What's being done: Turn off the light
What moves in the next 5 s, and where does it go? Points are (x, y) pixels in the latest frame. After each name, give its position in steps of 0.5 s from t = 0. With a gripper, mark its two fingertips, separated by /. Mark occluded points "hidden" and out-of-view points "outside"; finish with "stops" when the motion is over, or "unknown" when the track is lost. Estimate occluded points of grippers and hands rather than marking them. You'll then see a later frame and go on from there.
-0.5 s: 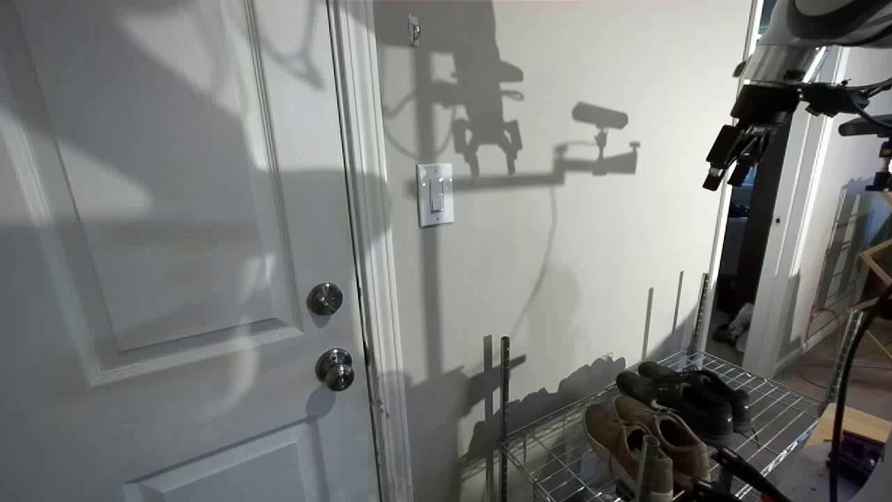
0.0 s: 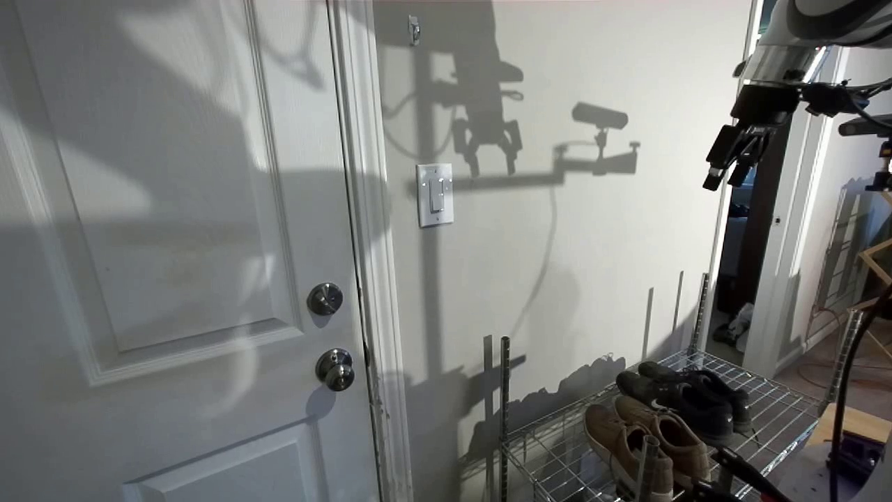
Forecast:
gripper: (734, 186)/(710, 189) (734, 185)/(710, 189) (717, 199)/(697, 203) (674, 234)/(662, 242) (637, 243)/(632, 253) (636, 244)/(631, 254) (614, 252)/(609, 260) (543, 278)/(541, 281) (497, 268)/(495, 269) (466, 250)/(464, 251) (454, 228)/(452, 229)

